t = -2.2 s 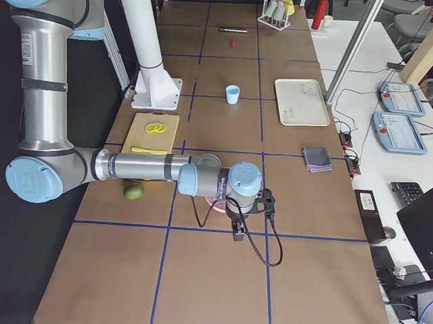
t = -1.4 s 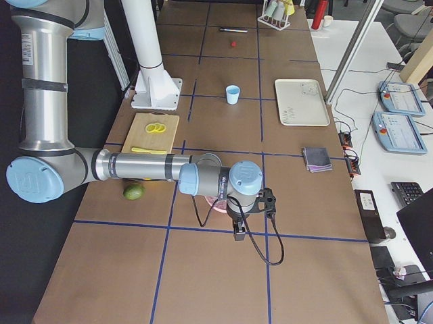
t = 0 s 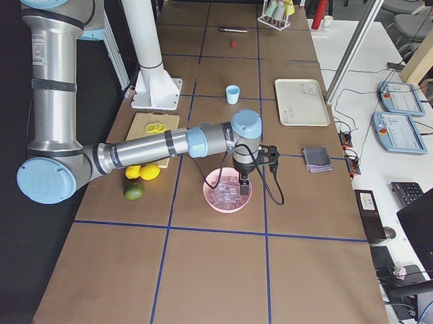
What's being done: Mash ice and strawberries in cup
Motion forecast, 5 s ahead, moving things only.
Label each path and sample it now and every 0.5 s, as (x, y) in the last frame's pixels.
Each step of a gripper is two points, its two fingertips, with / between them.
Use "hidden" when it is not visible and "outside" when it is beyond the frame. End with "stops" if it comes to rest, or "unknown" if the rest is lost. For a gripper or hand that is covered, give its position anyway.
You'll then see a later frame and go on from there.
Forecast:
clear ice cube: (221, 193) (221, 193) (221, 193) (221, 193) (221, 193) (222, 188) (228, 169) (235, 149) (239, 129) (236, 102) (234, 84)
robot's right gripper: (243, 172)/(243, 193) (238, 162)/(234, 180) (231, 170)/(227, 187) (227, 175)/(224, 189) (225, 178)/(222, 192) (224, 181)/(221, 193) (223, 184)/(222, 188) (226, 168)/(225, 172) (242, 121)/(242, 124) (238, 88)/(237, 91) (235, 82)/(234, 84)

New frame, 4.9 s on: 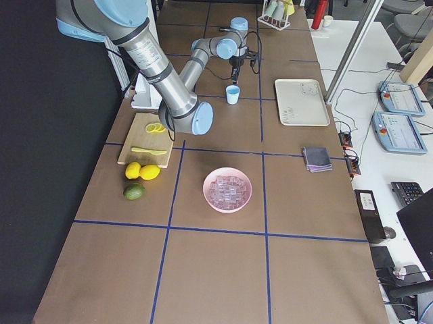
robot's right gripper: (235, 82)/(235, 84) (234, 84)/(233, 86) (234, 85)/(232, 88) (235, 81)/(232, 89) (241, 78)/(237, 89) (245, 93)/(242, 107) (239, 132)/(239, 148) (231, 165)/(232, 182) (230, 181)/(230, 198) (227, 189)/(227, 203) (225, 188)/(226, 201)

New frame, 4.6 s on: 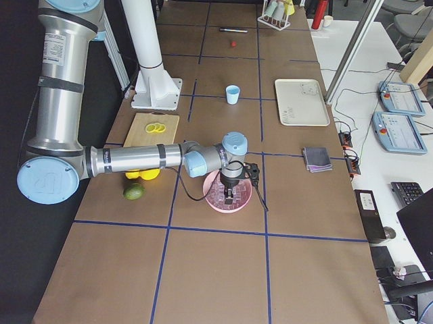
clear ice cube: (227, 201) (227, 201) (227, 201) (227, 201) (230, 188) (234, 173) (235, 153) (235, 124) (235, 95) (235, 86) (233, 87)
robot's right gripper: (227, 189)/(227, 203) (225, 188)/(226, 201) (225, 189)/(226, 201) (225, 191)/(225, 203) (227, 194)/(227, 198) (226, 180)/(226, 185) (240, 140)/(240, 143) (235, 99)/(235, 102) (235, 85)/(234, 88) stops

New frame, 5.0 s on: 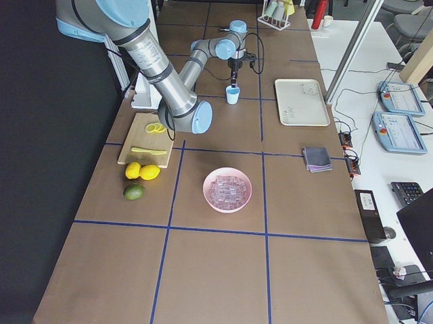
robot's right gripper: (233, 85)/(233, 87) (233, 84)/(233, 88) (234, 78)/(233, 88) (248, 87)/(246, 98) (253, 105)/(251, 119) (252, 130)/(251, 146) (241, 151)/(240, 168) (240, 167)/(239, 184) (237, 175)/(237, 189) (234, 179)/(233, 192) (232, 181)/(232, 195)

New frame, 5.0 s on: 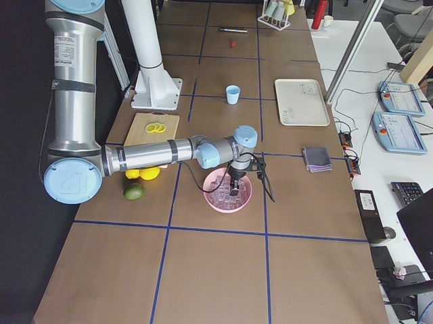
clear ice cube: (234, 194) (234, 194) (234, 194) (235, 189) (240, 164) (246, 139) (239, 118) (232, 97) (229, 87) (231, 86) hidden
robot's right gripper: (232, 181)/(232, 195) (232, 184)/(232, 197) (233, 186)/(232, 198) (233, 190)/(233, 194) (235, 178)/(235, 183) (244, 136)/(244, 140) (235, 95)/(234, 98) (230, 85)/(229, 87) stops

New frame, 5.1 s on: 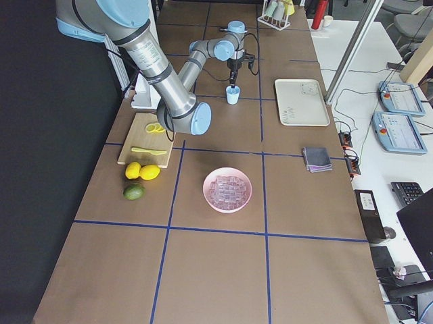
robot's left gripper: outside outside outside outside/(238, 1) (232, 16)/(234, 21) (233, 32)/(235, 38) (234, 40)/(235, 46) (233, 41)/(235, 47) (232, 42)/(234, 48) (231, 44)/(232, 48) (231, 45)/(231, 47)
robot's right gripper: (233, 85)/(233, 88) (235, 83)/(233, 88) (240, 77)/(237, 87) (250, 72)/(247, 83) (258, 84)/(258, 97) (261, 117)/(264, 132) (251, 149)/(255, 167) (245, 157)/(249, 176) stops

